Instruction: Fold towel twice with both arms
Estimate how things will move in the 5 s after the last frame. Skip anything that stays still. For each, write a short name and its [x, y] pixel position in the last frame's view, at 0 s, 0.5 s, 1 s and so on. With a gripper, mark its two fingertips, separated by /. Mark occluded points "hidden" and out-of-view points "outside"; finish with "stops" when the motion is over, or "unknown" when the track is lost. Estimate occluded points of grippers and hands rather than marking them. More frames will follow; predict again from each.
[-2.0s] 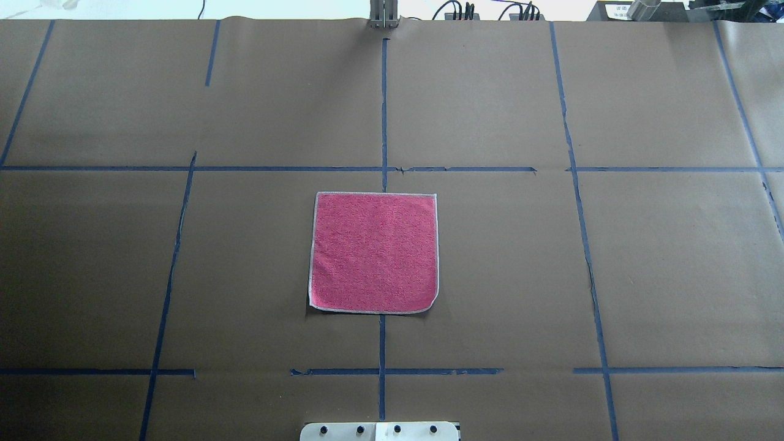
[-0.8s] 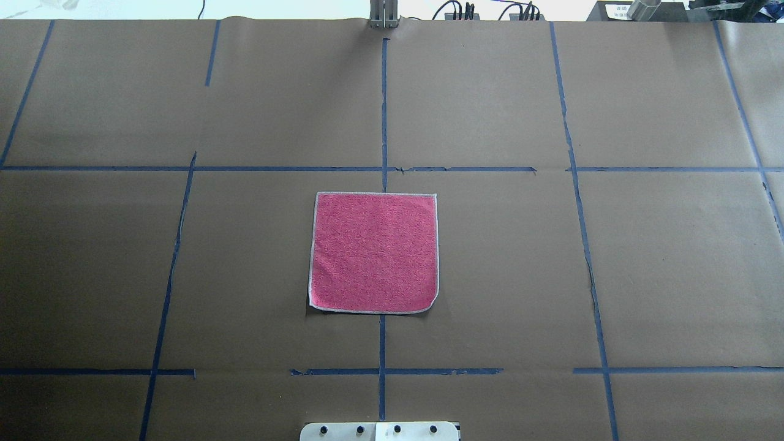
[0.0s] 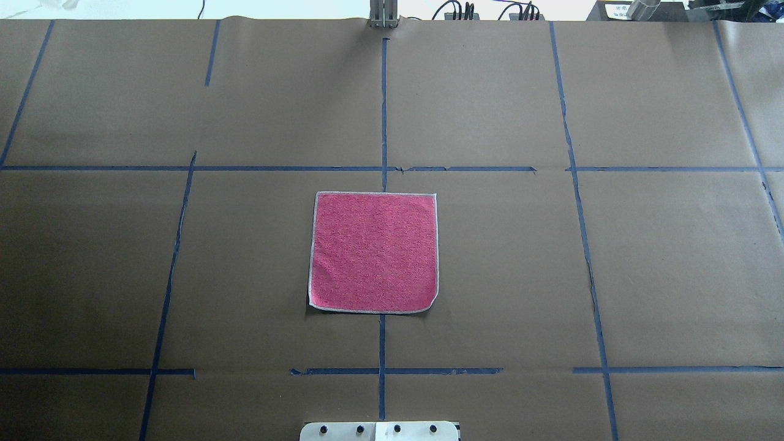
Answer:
robot's left gripper: outside [41, 142]/[86, 150] [159, 187]/[205, 186] [238, 252]/[284, 237] [278, 295]/[321, 280] [289, 306]/[322, 294] [298, 307]/[319, 300] [312, 305]/[312, 305] stops
robot's right gripper: outside outside [773, 133]/outside [709, 142]/[751, 149] [650, 153]/[693, 163] [627, 161]/[671, 174] [614, 169]/[658, 181] [595, 181]/[640, 193] [522, 208]/[567, 223] [446, 251]/[492, 268] [425, 279]/[466, 295]

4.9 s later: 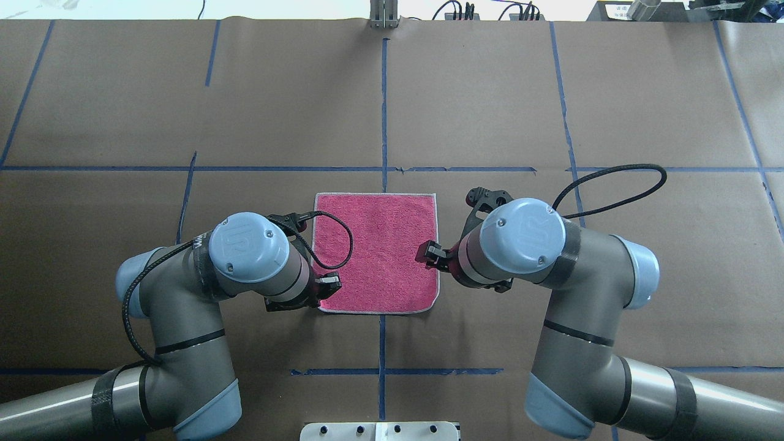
pink and grey towel: [375, 252] [375, 252] [375, 252] [375, 252] [375, 252] [375, 251] [377, 232] [377, 232] [377, 226] [376, 222] [377, 215]
robot's left gripper: [314, 303]/[315, 303] [315, 303]/[315, 303] [315, 303]/[316, 303] [315, 303]/[316, 303] [316, 303]/[316, 303] [319, 294]/[319, 294] [321, 269]/[321, 269] [332, 249]/[332, 249] [326, 229]/[327, 229] [325, 215]/[326, 215] [324, 208]/[324, 208]
robot's right gripper: [426, 274]/[469, 291] [422, 287]/[458, 301] [421, 296]/[449, 307] [428, 301]/[442, 306] [434, 304]/[436, 305] [433, 298]/[434, 298] [443, 261]/[444, 262] [422, 243]/[423, 243] [424, 215]/[425, 215] [414, 189]/[414, 190] [417, 176]/[418, 176]

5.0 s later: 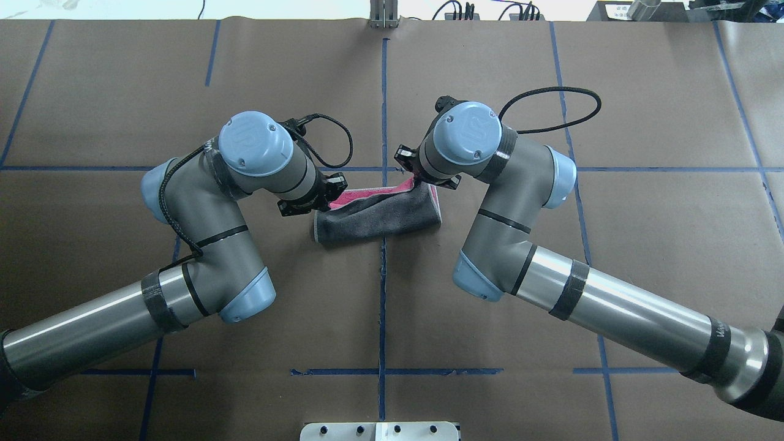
pink and grey towel: [377, 214] [379, 213] [380, 212] [380, 212] [380, 212] [380, 212] [380, 212] [380, 212] [380, 212] [384, 211] [398, 208]
robot's left gripper: [324, 208]/[325, 207] [317, 205]/[333, 197] [298, 200]/[336, 179] [310, 223]/[341, 194] [312, 234]/[334, 207] [312, 245]/[333, 219] [319, 257]/[338, 233] [319, 255]/[336, 234] [317, 249]/[329, 234] [327, 239]/[327, 238] [355, 226]/[356, 225]
robot's right gripper: [417, 175]/[418, 176] [414, 170]/[427, 176] [418, 165]/[454, 184] [446, 159]/[485, 181] [451, 156]/[489, 178] [453, 157]/[492, 179] [452, 159]/[491, 181] [451, 158]/[490, 180] [451, 158]/[490, 180] [453, 160]/[492, 183] [475, 175]/[515, 197]

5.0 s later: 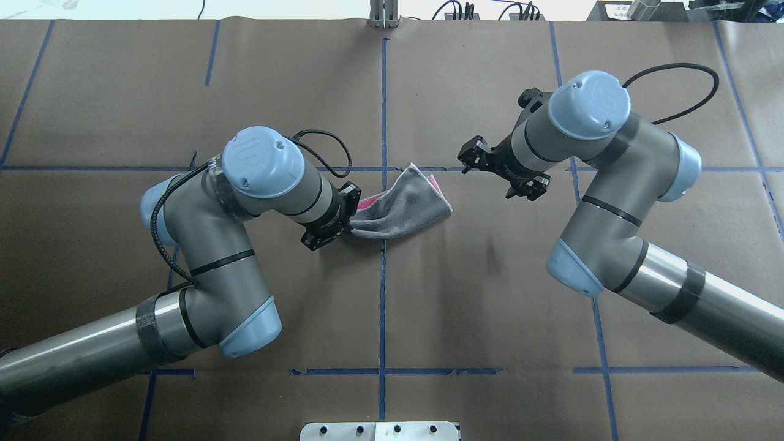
pink and grey towel: [399, 208] [414, 203] [427, 195] [426, 187] stops
robot's left gripper: [359, 224]/[359, 224] [411, 197]/[412, 196] [441, 171]/[441, 170] [442, 155]/[442, 154] [439, 157]/[448, 145] [440, 162]/[468, 128] [381, 174]/[416, 141] [239, 179]/[285, 156] [38, 157]/[90, 148] outside outside
robot's right gripper: [478, 176]/[518, 199] [526, 196]/[569, 216] [557, 207]/[602, 222] [565, 210]/[609, 224] [566, 210]/[610, 225] [569, 206]/[614, 220] [605, 185]/[651, 197] [682, 176]/[734, 177] outside outside outside

